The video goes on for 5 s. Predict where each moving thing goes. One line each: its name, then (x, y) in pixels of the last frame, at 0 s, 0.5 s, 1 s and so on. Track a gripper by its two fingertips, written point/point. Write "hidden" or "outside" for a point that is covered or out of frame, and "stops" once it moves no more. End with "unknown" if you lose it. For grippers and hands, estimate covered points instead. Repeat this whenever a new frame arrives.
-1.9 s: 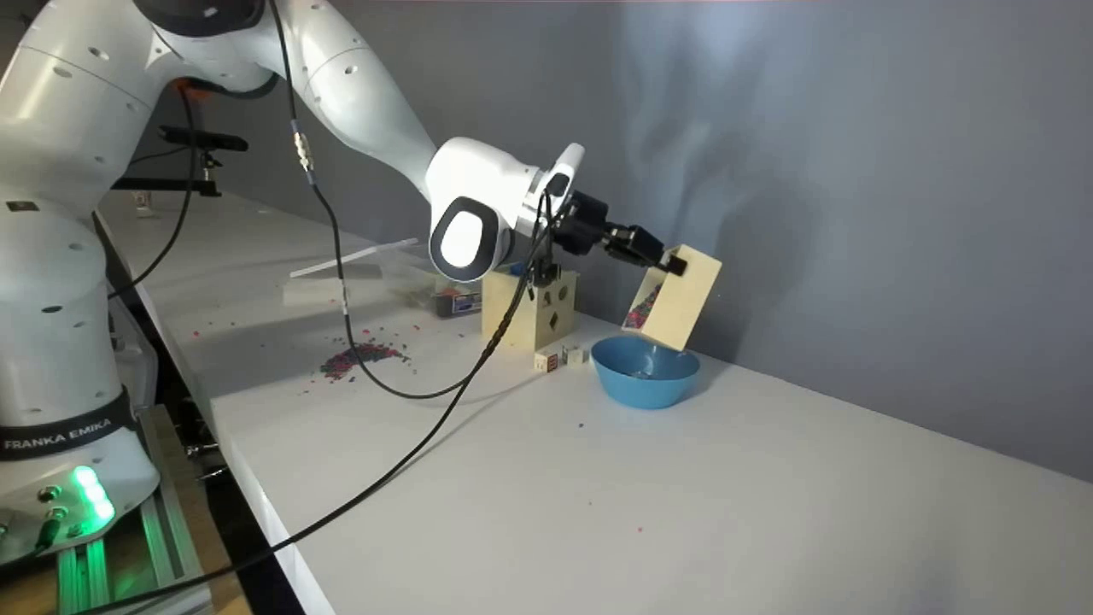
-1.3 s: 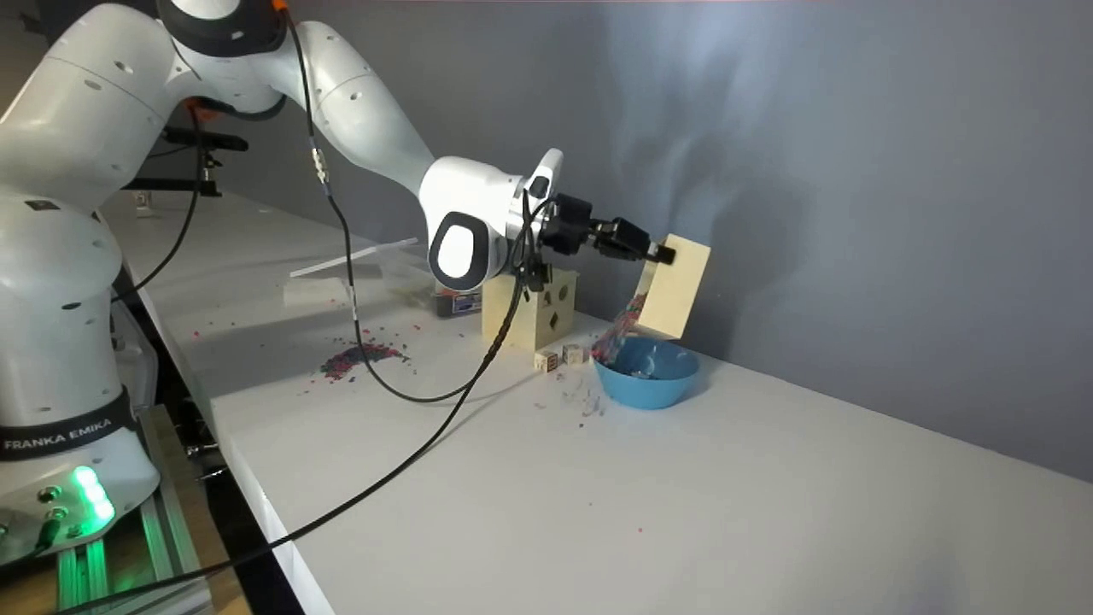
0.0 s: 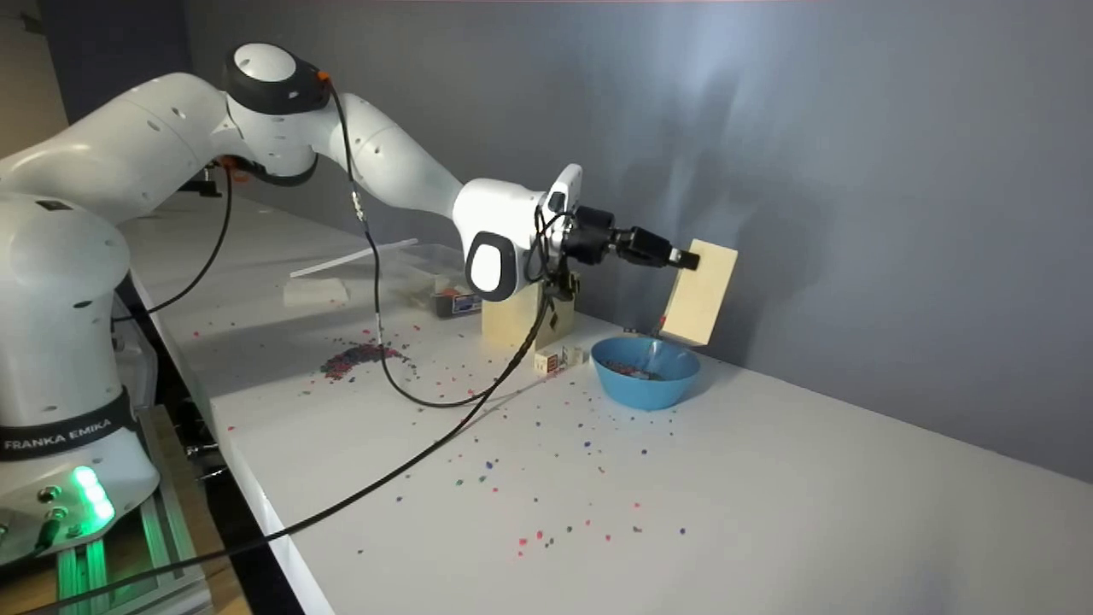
open wooden box: (697, 292) (702, 286) (702, 277) (700, 267) (697, 257) (695, 248) (693, 238) (686, 233) (679, 229) (677, 223) (679, 215)
small colourful beads: (656, 337) (651, 349) (645, 359) (640, 365) stops
gripper: (694, 260)/(694, 261) (696, 252)/(696, 253) (695, 242)/(695, 243) (690, 231)/(690, 233) (687, 220)/(687, 222) (681, 210)/(682, 211) (677, 200)/(677, 202) (665, 188)/(665, 190) (650, 188)/(651, 190) (651, 178)/(652, 181) (651, 174)/(652, 177)

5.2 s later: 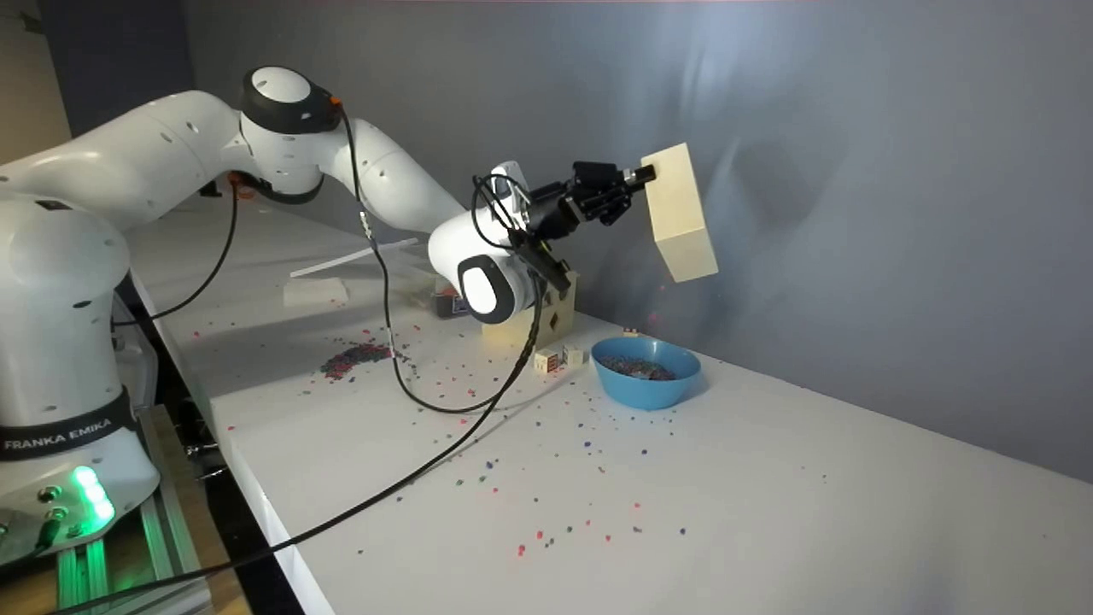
open wooden box: (680, 212) (680, 196) (681, 181) (712, 223) (711, 270) (707, 318) (704, 366) (681, 318) (669, 276) (658, 234) (611, 193)
gripper: (652, 171)/(653, 174) (651, 157)/(652, 160) (652, 142)/(653, 145) (687, 176)/(688, 179) (767, 206)/(767, 208) (743, 316)/(744, 316) (706, 351)/(708, 349) (695, 304)/(694, 302) (679, 213)/(677, 213) (684, 219)/(682, 218) (635, 172)/(633, 171)

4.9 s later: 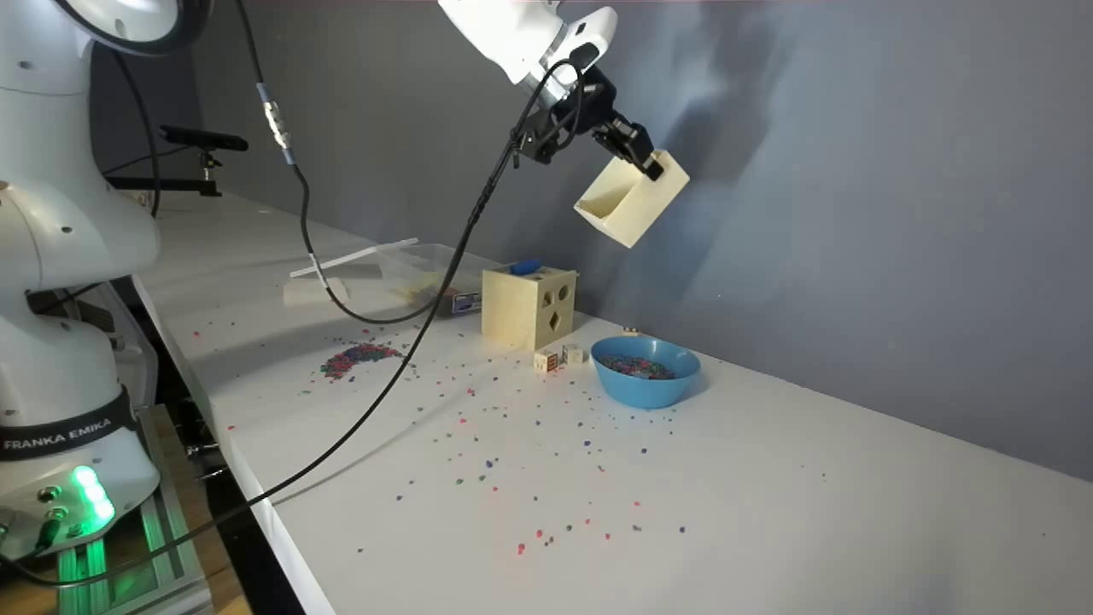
open wooden box: (632, 198) (558, 180) (548, 197) (517, 223) (518, 233) (518, 229) (519, 242) (534, 244) (549, 248) (572, 266) (593, 292)
gripper: (656, 179)/(654, 179) (587, 167)/(585, 167) (573, 183)/(571, 182) (551, 215)/(549, 214) (550, 225)/(548, 224) (551, 221)/(549, 220) (548, 245)/(546, 244) (569, 241)/(567, 240) (575, 239)/(568, 235) (583, 235)/(564, 224) (583, 218)/(560, 205)

